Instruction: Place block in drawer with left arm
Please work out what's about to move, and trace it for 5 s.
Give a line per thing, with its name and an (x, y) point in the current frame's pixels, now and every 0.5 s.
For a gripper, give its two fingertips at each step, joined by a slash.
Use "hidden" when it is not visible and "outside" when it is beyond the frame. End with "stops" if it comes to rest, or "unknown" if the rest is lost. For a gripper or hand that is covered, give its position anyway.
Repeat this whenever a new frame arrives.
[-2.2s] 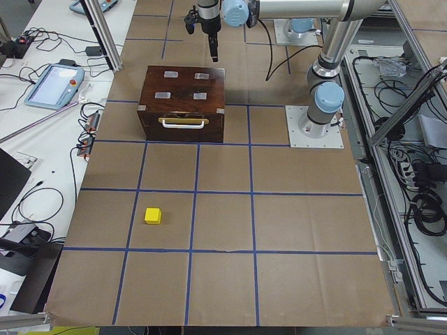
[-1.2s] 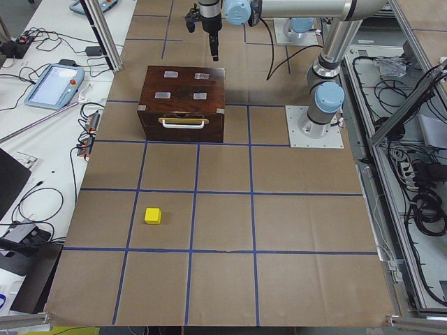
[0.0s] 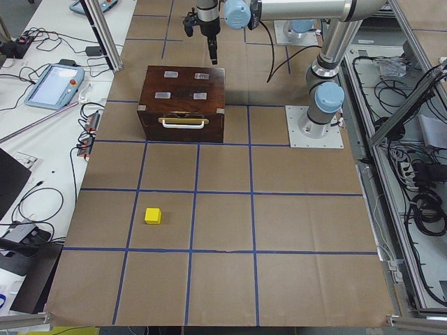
robot's left gripper: (215, 65)/(214, 51) (204, 80)/(204, 65) (195, 109)/(197, 92) (195, 141)/(195, 121) (189, 147)/(189, 126) (184, 145)/(184, 124) (183, 144)/(183, 124) (183, 143)/(183, 123) (181, 145)/(181, 124) (180, 145)/(181, 125) (182, 149)/(183, 129)

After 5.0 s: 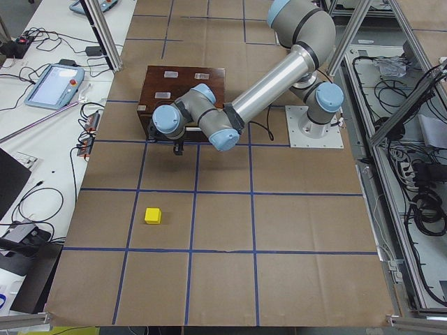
wooden drawer with white handle: (182, 106) (182, 111) (182, 116) (182, 121) (181, 125) (181, 129) (181, 132) (180, 134) stops
robot's left gripper: (182, 149)/(183, 128) (182, 156)/(184, 136) (184, 162)/(185, 142) (183, 169)/(184, 149) (183, 175)/(184, 154) (184, 179)/(186, 158) (183, 182)/(185, 161) (182, 185)/(185, 163) (174, 193)/(178, 171) (156, 215)/(161, 193) (149, 222)/(154, 201)

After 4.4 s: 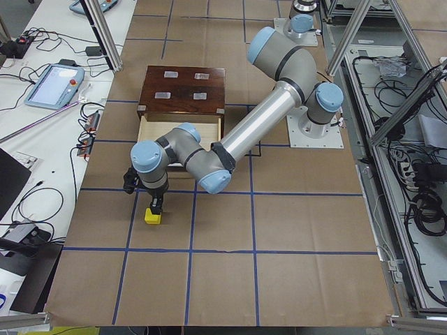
yellow block: (153, 216) (153, 216) (153, 216) (153, 216) (155, 211) (169, 178) (183, 145) (187, 135) stops
robot's left gripper: (159, 211)/(163, 189) (149, 222)/(154, 200) (149, 225)/(153, 204) (149, 227)/(153, 206) (150, 222)/(152, 209) (155, 198)/(158, 184) (174, 153)/(176, 141) (191, 139)/(192, 128) (182, 144)/(184, 133) stops

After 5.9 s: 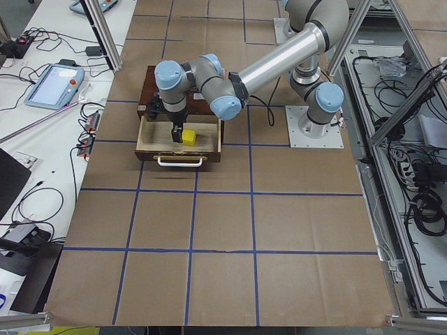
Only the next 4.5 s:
robot's left gripper: (180, 141)/(184, 123) (191, 121)/(193, 103) (208, 82)/(208, 65) (218, 66)/(218, 51) stops

